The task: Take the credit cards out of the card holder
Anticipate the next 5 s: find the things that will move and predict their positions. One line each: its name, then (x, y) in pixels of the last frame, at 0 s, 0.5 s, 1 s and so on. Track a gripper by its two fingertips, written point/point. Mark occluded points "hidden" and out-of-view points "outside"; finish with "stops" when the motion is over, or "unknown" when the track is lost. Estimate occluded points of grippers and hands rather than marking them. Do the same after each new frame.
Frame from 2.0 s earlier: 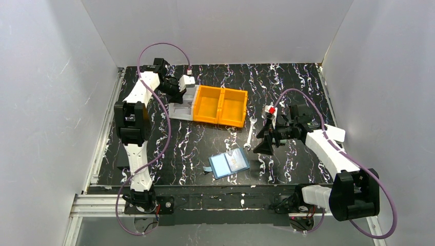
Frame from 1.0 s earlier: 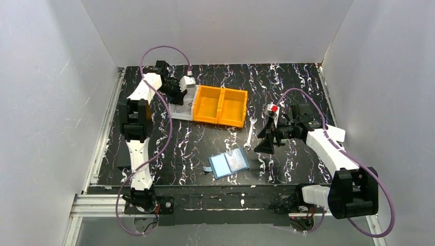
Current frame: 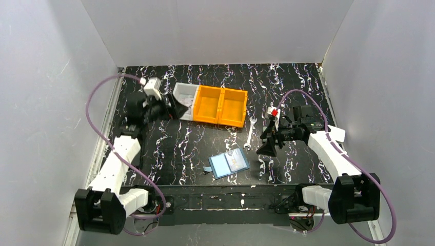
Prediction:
left gripper: (188, 108)/(179, 118) (210, 140)/(202, 148) (227, 163)/(220, 169) (229, 160)/(222, 167) (231, 161)/(224, 167) (234, 162)/(228, 168) (236, 161)/(228, 168) (237, 161)/(228, 168) (237, 162)/(228, 169) (235, 164)/(225, 170) (229, 166)/(220, 173)
right gripper: (260, 137)/(257, 153) (253, 144)/(251, 155) (246, 149)/(246, 158) (242, 151)/(244, 160) (240, 150)/(242, 159) (238, 149)/(241, 159) (236, 150)/(241, 161) (235, 150)/(241, 161) (235, 150)/(240, 162) (236, 150)/(238, 160) (235, 152)/(234, 162)

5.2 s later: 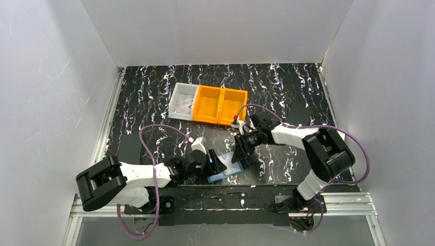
blue card holder: (225, 166) (225, 167) (226, 167) (225, 168) (224, 169) (219, 170) (217, 171) (216, 171) stops
silver credit card: (230, 163) (231, 164) (231, 164) (229, 164) (228, 164) (225, 168) (222, 169) (219, 170) (217, 171) stops
left gripper: (226, 167)/(217, 174) (232, 167)/(223, 173) (236, 168)/(225, 173) (232, 169)/(221, 175) (228, 171)/(216, 177) (222, 172)/(210, 179) (220, 172)/(207, 180) (217, 171)/(204, 181) (213, 171)/(201, 179) (208, 171)/(199, 177) (207, 172)/(198, 177)
right gripper: (235, 153)/(232, 162) (234, 153)/(232, 162) (233, 153)/(231, 163) (232, 156)/(229, 166) (231, 158)/(229, 169) (232, 160)/(230, 170) (225, 159)/(224, 169) (217, 158)/(218, 168) (214, 158)/(214, 168) (214, 155)/(215, 165) (217, 154)/(217, 163)

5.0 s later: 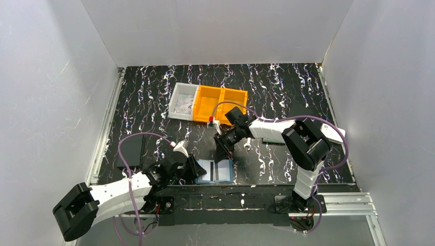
blue card holder: (214, 171) (211, 167) (210, 162) (211, 156) (213, 153) stops
silver credit card: (214, 171) (211, 166) (211, 160) (211, 154) (214, 151) (216, 151) (219, 150) (221, 150) (224, 150) (220, 148) (224, 147)
left gripper: (207, 172)/(198, 177) (206, 167)/(200, 171) (208, 162)/(202, 166) (210, 157)/(204, 162) (212, 155)/(204, 161) (214, 153)/(206, 160) (217, 152)/(207, 160) (220, 151)/(209, 159) (223, 149)/(214, 155) (220, 148)/(214, 152) (222, 148)/(219, 152)
right gripper: (217, 154)/(217, 163) (222, 155)/(220, 163) (220, 154)/(219, 162) (221, 151)/(218, 159) (222, 148)/(219, 154) (225, 146)/(222, 153) (228, 145)/(225, 152) (231, 144)/(229, 151) (234, 144)/(231, 150) (237, 139)/(237, 146) (244, 133)/(245, 142)

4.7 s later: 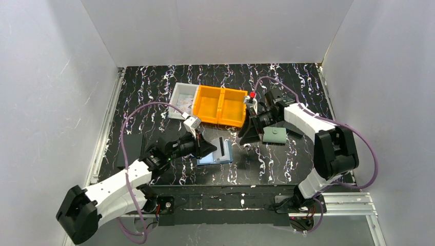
silver credit card: (217, 147) (227, 147) (227, 147) (226, 145) (227, 144) (230, 143) (234, 143) (217, 133) (193, 118) (178, 109) (179, 109)
left gripper: (217, 147)/(211, 152) (226, 148)/(223, 152) (229, 149)/(226, 152) (230, 144)/(225, 148) (232, 145)/(226, 148) (232, 144)/(225, 147) (214, 148)/(222, 161) (196, 145)/(204, 161) (180, 141)/(183, 160) (168, 139)/(169, 159) (165, 139)/(166, 159)
right gripper: (239, 136)/(241, 143) (246, 131)/(246, 140) (242, 134)/(240, 138) (237, 137)/(238, 143) (237, 137)/(240, 142) (238, 137)/(240, 141) (237, 140)/(239, 143) (218, 129)/(220, 132) (190, 113)/(194, 117) (175, 103)/(180, 107) (177, 102)/(183, 106)

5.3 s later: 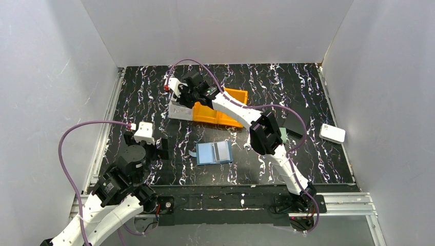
left gripper: (165, 139)/(166, 159) (165, 139)/(166, 159) (165, 139)/(166, 159) (166, 140)/(166, 159) (171, 141)/(171, 161) (191, 149)/(184, 164) (198, 151)/(188, 163) (191, 130)/(181, 145) (185, 125)/(170, 144) (181, 132)/(165, 152) (185, 133)/(170, 152)
right gripper: (178, 103)/(184, 107) (178, 106)/(185, 112) (177, 107)/(186, 113) (175, 103)/(188, 111) (198, 102)/(211, 107) (243, 134)/(257, 139) (266, 136)/(280, 146) (282, 110)/(291, 121) (294, 86)/(301, 99) stops

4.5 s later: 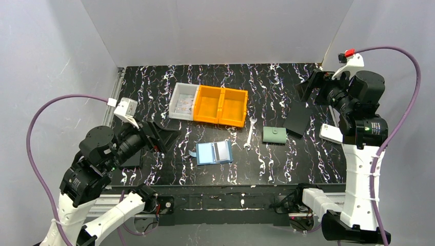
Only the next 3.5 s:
left gripper: (181, 132)/(165, 152) (185, 133)/(170, 152) (189, 137)/(174, 154) (192, 140)/(177, 156) (196, 141)/(180, 158) (198, 140)/(182, 155) (197, 140)/(180, 156) (195, 142)/(178, 157)

